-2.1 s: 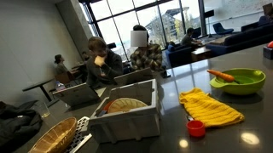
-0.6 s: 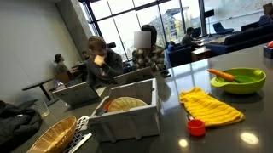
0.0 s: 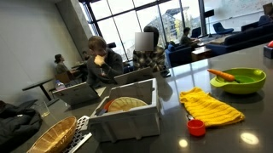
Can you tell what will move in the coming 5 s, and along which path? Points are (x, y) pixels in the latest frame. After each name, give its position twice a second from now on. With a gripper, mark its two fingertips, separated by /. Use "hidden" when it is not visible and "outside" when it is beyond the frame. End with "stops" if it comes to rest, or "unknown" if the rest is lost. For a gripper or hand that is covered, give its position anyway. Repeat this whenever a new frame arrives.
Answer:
gripper: outside outside (142, 8)/(145, 26) (147, 31)/(153, 47) (151, 34)/(157, 48) (164, 38)/(170, 51) (190, 43)/(193, 54) (194, 56)/(198, 66) (183, 74)/(187, 81) (184, 85)/(188, 89) (192, 94)/(194, 99)

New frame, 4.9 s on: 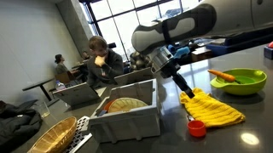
gripper: (190, 93)/(193, 97) (196, 97)/(198, 102) (201, 102)/(202, 106) (190, 107)/(188, 106) (186, 100)/(179, 100) (191, 93)/(182, 97) (191, 94)/(181, 98) (200, 95)/(187, 101) (206, 98)/(192, 104) (205, 101)/(190, 107) (206, 105)/(191, 111)

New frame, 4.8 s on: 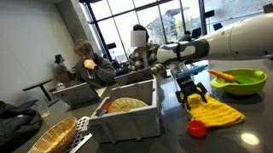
yellow knitted cloth: (210, 110) (211, 111) (212, 111) (214, 108) (216, 105) (214, 95) (215, 79) (225, 72) (231, 69) (231, 60) (235, 57)
orange toy carrot: (223, 76) (223, 76) (223, 76) (223, 76) (223, 76) (223, 76) hidden hidden hidden (235, 73) (237, 73)
gripper: (206, 104)/(190, 110) (207, 106)/(193, 111) (204, 108)/(198, 111) (203, 109)/(201, 110) (207, 101)/(205, 102) (210, 86)/(208, 86) (211, 68)/(208, 69) (220, 62)/(217, 63) (228, 58)/(225, 59) (226, 49)/(223, 50) (231, 46)/(228, 47)

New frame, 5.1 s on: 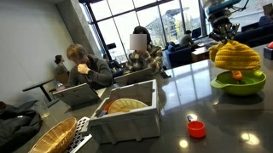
yellow knitted cloth: (235, 57) (237, 53) (240, 50) (246, 56) (253, 62) (255, 60) (256, 57) (256, 54) (254, 54) (258, 52) (259, 53)
gripper: (231, 46)/(228, 46) (236, 43)/(232, 44) (236, 37)/(233, 38) (245, 38)/(242, 39) (249, 52)/(246, 52) (253, 57)/(250, 58) (254, 50)/(250, 50) (253, 42)/(250, 43) (253, 43)/(250, 44) (255, 42)/(251, 43) (260, 40)/(256, 41)

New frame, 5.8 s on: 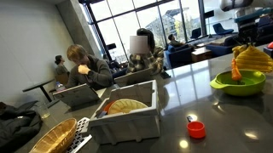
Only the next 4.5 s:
yellow knitted cloth: (254, 60) (251, 65) (248, 69) (246, 68) (245, 68) (244, 68) (248, 68) (252, 69) (261, 71) (264, 71)
gripper: (252, 50)/(249, 50) (248, 57)/(245, 57) (244, 62)/(242, 62) (243, 61)/(240, 61) (242, 62)/(240, 62) (241, 64)/(238, 64) (239, 70)/(236, 70) (246, 72)/(243, 73) (265, 70)/(263, 70) (267, 69)/(265, 70)

